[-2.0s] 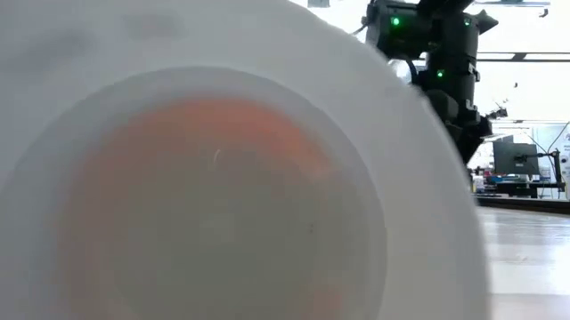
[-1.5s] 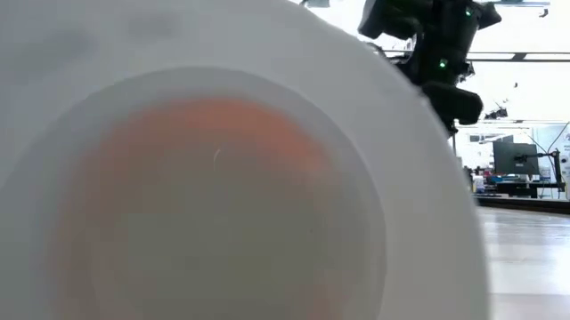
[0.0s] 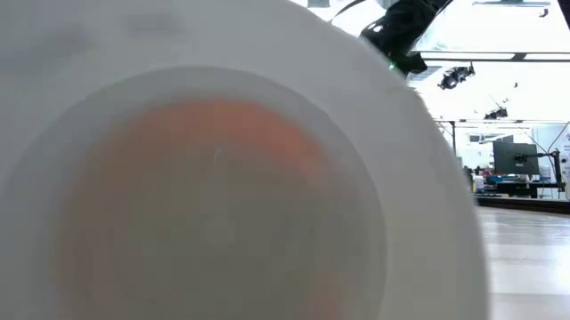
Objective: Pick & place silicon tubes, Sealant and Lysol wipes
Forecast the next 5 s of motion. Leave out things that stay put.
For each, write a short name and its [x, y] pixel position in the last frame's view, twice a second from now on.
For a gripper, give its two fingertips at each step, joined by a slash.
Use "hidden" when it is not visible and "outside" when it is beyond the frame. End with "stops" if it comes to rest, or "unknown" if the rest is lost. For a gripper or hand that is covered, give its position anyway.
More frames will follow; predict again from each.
orange and white sealant tube: [218, 200] [218, 200] [218, 200] [180, 200] [208, 200] [283, 201] [362, 203] [330, 202] [249, 200] [263, 200] [279, 200]
robot's right gripper: [360, 205]/[327, 193] [353, 216]/[324, 202] [349, 213]/[337, 212] [341, 211]/[341, 214] [342, 212]/[342, 213] [343, 208]/[341, 207] [338, 159]/[338, 160] [335, 107]/[336, 109] [346, 100]/[346, 99] [356, 121]/[355, 114] [354, 141]/[353, 132]

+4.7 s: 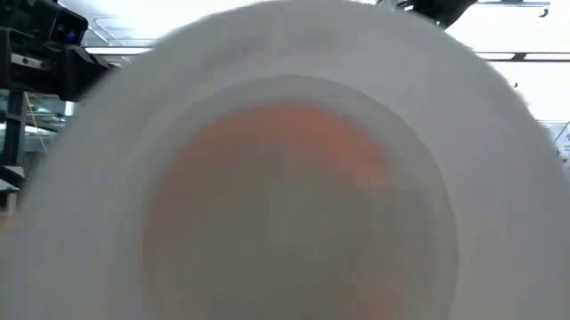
orange and white sealant tube: [289, 200] [272, 200] [256, 200] [268, 200] [298, 200] [285, 200] [259, 200] [253, 200] [258, 200] [256, 200] [253, 200]
robot's right gripper: [357, 131]/[356, 122] [355, 146]/[354, 137] [355, 145]/[353, 135] [354, 144]/[352, 132] [350, 142]/[350, 130] [346, 135]/[352, 125] [342, 112]/[351, 116] [365, 112]/[381, 126] [362, 114]/[392, 142] [335, 117]/[381, 159] [253, 88]/[315, 123]

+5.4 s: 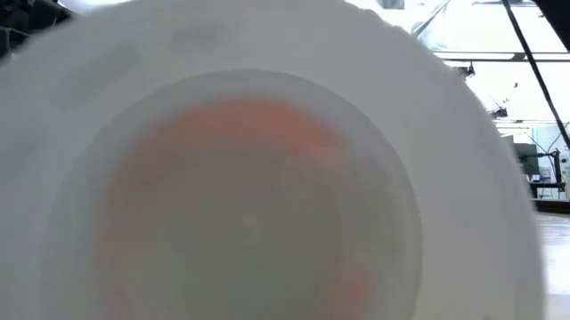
orange and white sealant tube: [253, 200] [253, 200] [253, 200] [253, 200] [251, 200] [361, 203] [414, 216] [419, 210] [400, 206] [379, 200] [349, 182]
robot's right gripper: [202, 93]/[282, 127] [201, 94]/[293, 133] [188, 96]/[280, 137] [168, 119]/[263, 161] [168, 170]/[263, 200] [171, 251]/[268, 266] [275, 273]/[344, 266] [330, 253]/[364, 233] [330, 245]/[352, 224] [289, 242]/[315, 228] [279, 223]/[306, 212]

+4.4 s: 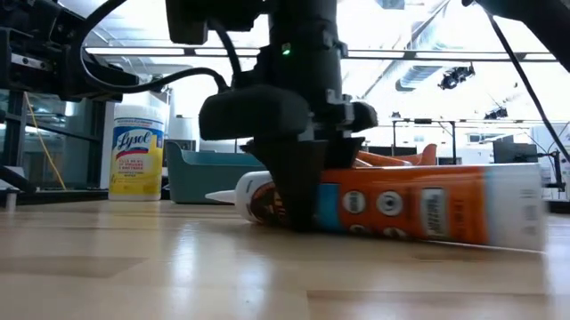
orange and white sealant tube: [385, 204] [355, 185] [325, 167] [337, 94] [342, 76] [338, 87] [334, 107] [362, 114] [377, 120] [367, 112] [362, 104]
robot's right gripper: [295, 243]/[321, 228] [279, 228]/[307, 217] [253, 175]/[281, 169] [286, 101]/[307, 97] [307, 81]/[324, 76] [290, 78]/[307, 74] [286, 110]/[304, 108] [325, 98]/[337, 100] [346, 118]/[351, 117] [339, 115]/[343, 113] [338, 106]/[341, 103]

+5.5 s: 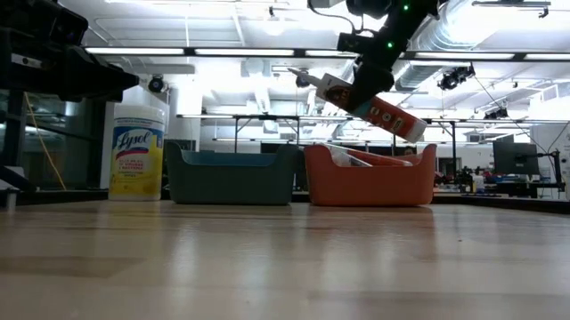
orange and white sealant tube: [365, 107] [362, 128] [366, 145] [367, 145] [368, 147] [370, 153] [373, 164] stops
robot's right gripper: [345, 109]/[346, 104] [350, 136]/[347, 127] [353, 149]/[350, 140] [358, 145]/[356, 135] [366, 156]/[363, 147] [364, 155]/[365, 147] [364, 137]/[369, 129] [358, 103]/[362, 106] [369, 52]/[367, 63] [401, 43]/[401, 44] [422, 68]/[422, 68]

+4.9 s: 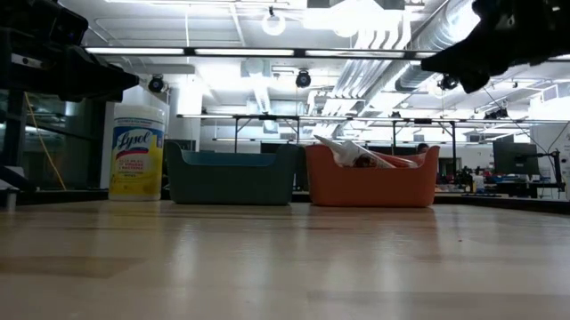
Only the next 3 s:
robot's left gripper: [135, 71]/[135, 71] [135, 71]/[135, 71] [135, 71]/[135, 71] [135, 71]/[135, 71] [135, 71]/[135, 71] [135, 71]/[135, 71] [131, 92]/[131, 92]
robot's right gripper: [419, 63]/[419, 63] [429, 74]/[429, 74] [434, 75]/[434, 75] [443, 75]/[443, 75] stops

